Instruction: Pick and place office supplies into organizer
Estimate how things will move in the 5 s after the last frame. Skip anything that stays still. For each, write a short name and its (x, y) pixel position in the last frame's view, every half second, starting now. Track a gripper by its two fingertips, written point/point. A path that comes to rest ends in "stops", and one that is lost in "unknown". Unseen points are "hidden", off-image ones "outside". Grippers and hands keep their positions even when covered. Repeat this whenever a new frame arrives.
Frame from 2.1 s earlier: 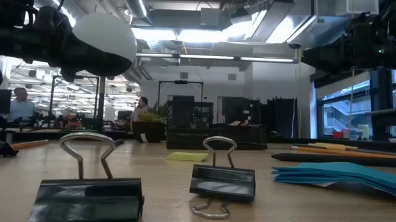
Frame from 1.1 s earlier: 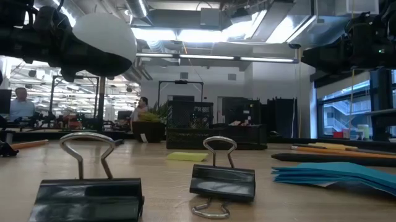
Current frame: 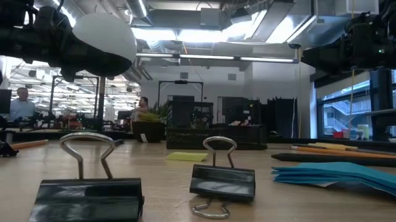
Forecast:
robot's left gripper: (106, 62)/(105, 56) (106, 62)/(105, 56) (106, 62)/(105, 56) (106, 62)/(105, 56) (106, 62)/(105, 56) (106, 62)/(105, 56) (106, 62)/(105, 56) (106, 61)/(104, 55) (105, 36)/(95, 25) (127, 16)/(115, 10) (96, 53)/(81, 51)

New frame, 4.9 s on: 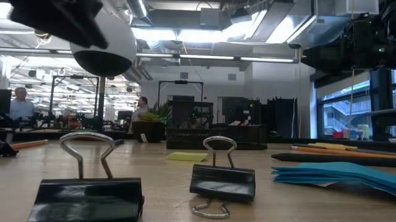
black binder clip: (6, 149) (6, 149) hidden hidden (1, 152) (44, 125) (108, 100) (174, 97) (182, 118) (180, 133) hidden
robot's left gripper: (106, 46)/(91, 45) (34, 105)/(7, 104) outside outside outside outside (119, 75)/(119, 75) (173, 85)/(173, 85) (178, 118)/(178, 118) (177, 130)/(177, 130) (179, 118)/(182, 122)
robot's right gripper: (303, 53)/(301, 60) (303, 53)/(301, 60) (303, 50)/(301, 56) (303, 50)/(301, 56) (303, 50)/(301, 56) (303, 50)/(301, 56) (303, 48)/(301, 54) stops

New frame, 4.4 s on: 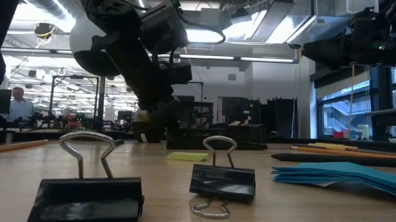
yellow sticky note pad: (187, 157) (187, 157) (187, 157) (187, 157) (187, 157) (187, 157) (187, 157) (185, 110) (188, 103) (190, 125) (189, 133)
robot's left gripper: (177, 130)/(177, 130) (177, 126)/(179, 130) (190, 90)/(188, 87) (192, 115)/(185, 114) (192, 155)/(184, 160) (189, 161)/(184, 165) (188, 162)/(185, 165) (187, 104)/(187, 105) (190, 101)/(191, 103) (192, 122)/(193, 124) (192, 127)/(194, 130)

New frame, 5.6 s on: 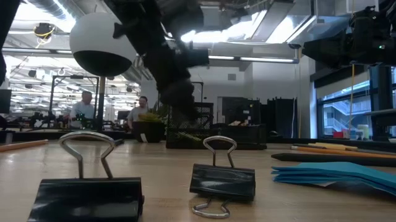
black binder clip: (222, 180) (222, 180) (222, 180) (222, 180) (224, 179) (226, 178) (227, 177) (226, 162) (207, 123) (196, 127) (193, 134)
robot's left gripper: (195, 113)/(196, 117) (198, 68)/(189, 67) outside (257, 72)/(245, 83) (229, 139)/(215, 161) (239, 128)/(229, 146) (241, 135)/(233, 152) (243, 119)/(243, 120) (211, 101)/(211, 101) (202, 118)/(202, 118) (198, 126)/(198, 126)
robot's right gripper: (304, 45)/(302, 50) (304, 45)/(302, 50) (304, 44)/(302, 51) (304, 44)/(302, 52) (304, 44)/(302, 52) (304, 44)/(302, 52) (304, 45)/(301, 52) (304, 45)/(301, 52) (303, 45)/(301, 53) (303, 49)/(301, 56) (303, 52)/(301, 59)

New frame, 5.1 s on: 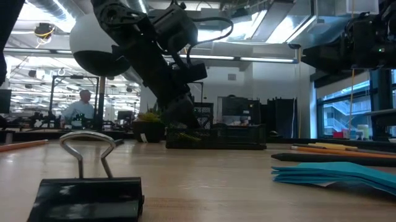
black binder clip: (88, 194) (88, 194) (89, 194) (91, 194) (93, 193) (103, 191) (115, 186) (149, 163) (190, 68) (206, 72) (200, 100)
robot's left gripper: (198, 126)/(198, 126) (199, 122)/(200, 126) (212, 70)/(214, 73) outside (156, 49)/(99, 57) (143, 131)/(102, 157) (145, 131)/(123, 145) (173, 127)/(172, 128) (200, 52)/(200, 52) (214, 65)/(214, 65) (202, 93)/(202, 93)
robot's right gripper: (303, 52)/(301, 58) (303, 51)/(301, 57) (303, 51)/(301, 57) (303, 51)/(301, 57) (303, 50)/(301, 57) (303, 52)/(301, 58) (303, 52)/(301, 58) (303, 52)/(301, 58) (303, 52)/(301, 58) (303, 52)/(301, 57) (302, 62)/(300, 67)

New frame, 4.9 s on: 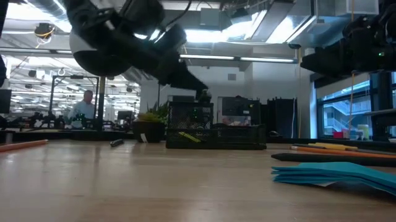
black binder clip: (203, 96) (189, 115) (184, 121) (182, 127) (182, 130) stops
robot's left gripper: (206, 89)/(206, 89) (189, 109)/(189, 109) (186, 113)/(186, 113) (187, 124)/(187, 124) (187, 123)/(188, 124) (189, 102)/(190, 102) (157, 92)/(155, 93) (40, 103)/(48, 101) outside outside outside/(6, 135)

